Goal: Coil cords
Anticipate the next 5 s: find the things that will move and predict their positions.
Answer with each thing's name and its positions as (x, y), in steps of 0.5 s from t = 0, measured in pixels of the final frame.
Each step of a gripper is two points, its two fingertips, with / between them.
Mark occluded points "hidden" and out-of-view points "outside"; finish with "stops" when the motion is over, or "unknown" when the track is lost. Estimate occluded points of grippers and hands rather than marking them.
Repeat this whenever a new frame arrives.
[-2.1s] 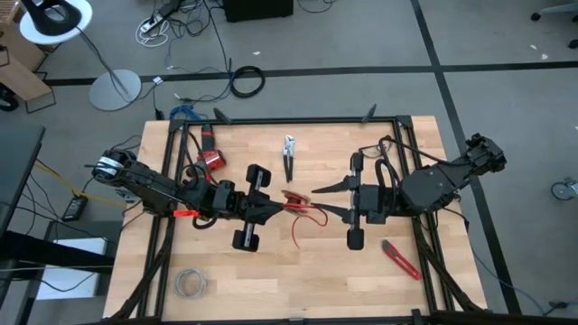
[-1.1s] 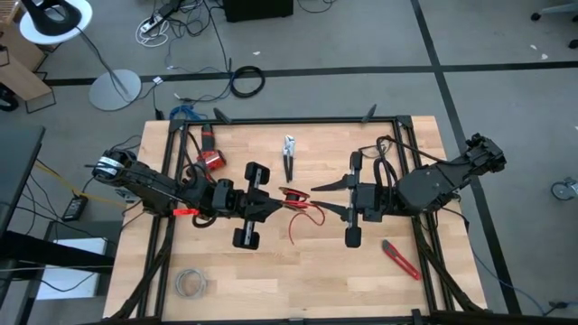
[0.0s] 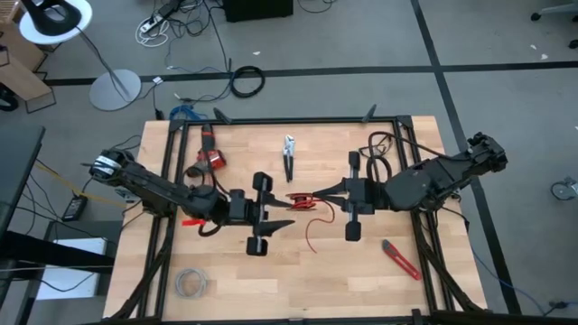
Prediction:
spool of red wire: (303, 202) (303, 199) (295, 193) (294, 196) (295, 199) (305, 208) (314, 215) (312, 214) (307, 213) (307, 209) (300, 213)
robot's left gripper: (294, 207)/(293, 220) (283, 199)/(285, 219) (288, 195)/(290, 213) (288, 198)/(288, 207) (288, 203)/(288, 203) (294, 212)/(294, 212) (305, 222)/(305, 222) (301, 219)/(301, 219) (292, 219)/(292, 219) (291, 216)/(291, 216) (285, 218)/(285, 218)
robot's right gripper: (313, 196)/(313, 196) (315, 193)/(315, 193) (307, 189)/(307, 189) (303, 190)/(303, 190) (301, 195)/(301, 194) (302, 203)/(303, 196) (316, 217)/(317, 207) (323, 216)/(324, 206) (320, 216)/(321, 207) (324, 223)/(325, 213) (313, 212)/(315, 202)

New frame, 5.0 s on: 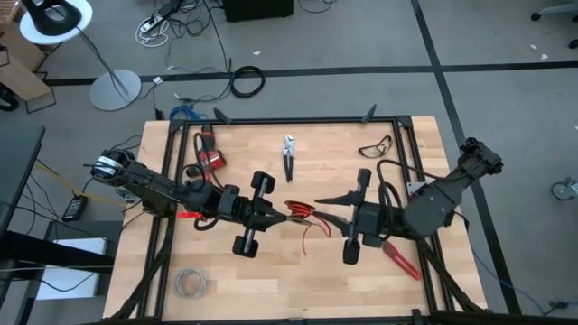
spool of red wire: (300, 213) (297, 214) (294, 214) (296, 217) (296, 209) (295, 202) (294, 197) (294, 198) (294, 197) (304, 208) (312, 215)
robot's left gripper: (285, 218)/(285, 218) (279, 221)/(279, 221) (279, 222)/(279, 222) (282, 218)/(280, 229) (289, 199)/(290, 217) (287, 200)/(287, 214) (292, 197)/(292, 210) (292, 198)/(292, 206) (293, 201)/(293, 201) (301, 214)/(301, 214) (309, 222)/(309, 222)
robot's right gripper: (313, 212)/(315, 202) (308, 209)/(309, 200) (305, 207)/(305, 207) (307, 208)/(307, 208) (312, 202)/(312, 202) (307, 193)/(307, 193) (306, 192)/(306, 192) (305, 193)/(305, 193) (303, 191)/(303, 191) (307, 200)/(308, 194) (333, 213)/(336, 204)

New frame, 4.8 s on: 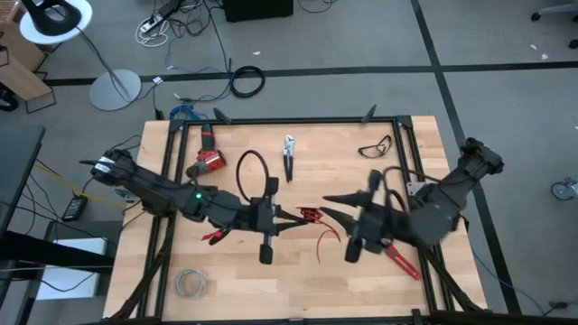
spool of red wire: (311, 216) (313, 214) (315, 213) (305, 207) (289, 199) (287, 197) (285, 194) (282, 194) (279, 193) stops
robot's left gripper: (306, 221)/(306, 221) (309, 222)/(309, 222) (309, 220)/(309, 220) (295, 209)/(295, 209) (276, 202)/(276, 202) (276, 199)/(276, 199) (272, 197)/(272, 197) (268, 197)/(268, 197) (263, 196)/(263, 196) stops
robot's right gripper: (319, 207)/(321, 198) (346, 217)/(350, 208) (346, 220)/(349, 211) (336, 228)/(338, 219) (304, 211)/(305, 202) (304, 215)/(306, 206) (302, 212)/(303, 203) (299, 207)/(300, 205) (302, 207)/(302, 206) (301, 210)/(301, 209) (298, 213)/(298, 212)

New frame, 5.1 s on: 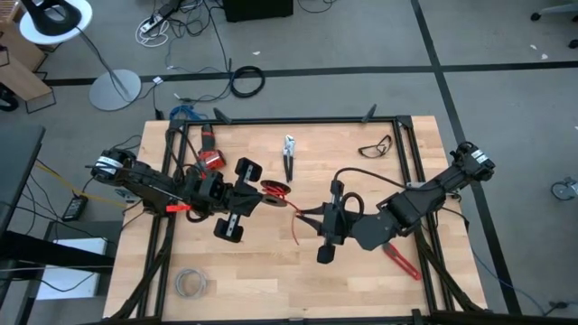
spool of red wire: (275, 193) (275, 193) (274, 197) (273, 201) (277, 205) (280, 208) (288, 208) (297, 208) (297, 206) (293, 197) (292, 191)
robot's left gripper: (260, 196)/(260, 196) (260, 196)/(260, 196) (259, 198)/(259, 198) (257, 204)/(257, 204) (257, 207)/(257, 207) (264, 211)/(264, 211) (279, 206)/(276, 217) (287, 199)/(287, 214) (280, 200)/(282, 214) (285, 200)/(284, 213) (284, 191)/(285, 204)
robot's right gripper: (297, 215)/(297, 212) (295, 218)/(297, 211) (298, 198)/(301, 191) (290, 203)/(292, 196) (287, 200)/(288, 195) (287, 197)/(287, 197) (299, 201)/(299, 201) (309, 203)/(309, 203) (309, 203)/(309, 203) (305, 193)/(305, 193) (302, 191)/(302, 191)

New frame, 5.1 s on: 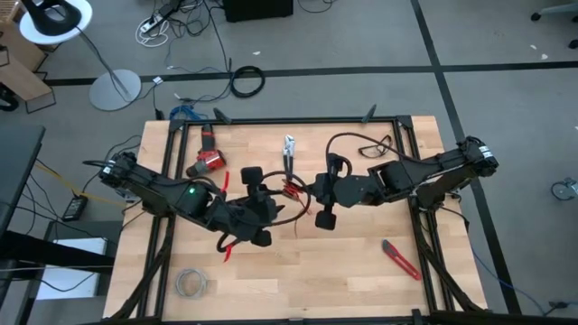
spool of red wire: (292, 190) (292, 196) (295, 198) (299, 200) (303, 201) (318, 211) (317, 217) (315, 210) (313, 209) (308, 216) (305, 211)
robot's left gripper: (283, 190)/(284, 203) (277, 187)/(279, 199) (278, 193)/(280, 203) (279, 200)/(280, 200) (291, 207)/(291, 207) (309, 219)/(309, 219) (310, 224)/(310, 224) (307, 218)/(307, 218) (305, 218)/(305, 218) (300, 223)/(300, 223) (299, 219)/(299, 219)
robot's right gripper: (303, 191)/(303, 191) (303, 193)/(303, 193) (300, 192)/(300, 192) (297, 191)/(297, 190) (297, 196)/(297, 191) (327, 210)/(329, 204) (329, 207)/(330, 202) (329, 211)/(330, 206) (327, 214)/(328, 210) (324, 217)/(324, 214) (308, 215)/(308, 214)

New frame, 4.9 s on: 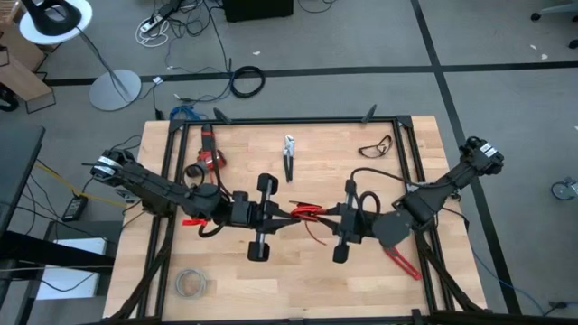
spool of red wire: (305, 212) (304, 207) (292, 213) (280, 219) (268, 226) (295, 225) (286, 210) (268, 192) (259, 189) (265, 202) (271, 203)
robot's left gripper: (299, 220)/(299, 220) (298, 216)/(298, 216) (286, 217)/(286, 217) (259, 217)/(259, 217) (266, 230)/(266, 230) (289, 228)/(289, 228) (271, 243)/(271, 243) (244, 207)/(244, 207) (252, 197)/(252, 197) (253, 205)/(253, 205) (260, 208)/(260, 208)
robot's right gripper: (310, 215)/(311, 214) (303, 214)/(303, 213) (311, 239)/(311, 234) (325, 251)/(326, 245) (304, 201)/(305, 197) (297, 206)/(298, 202) (312, 203)/(313, 200) (312, 204)/(313, 201) (293, 200)/(294, 197) (286, 197)/(286, 193) (282, 197)/(281, 193)

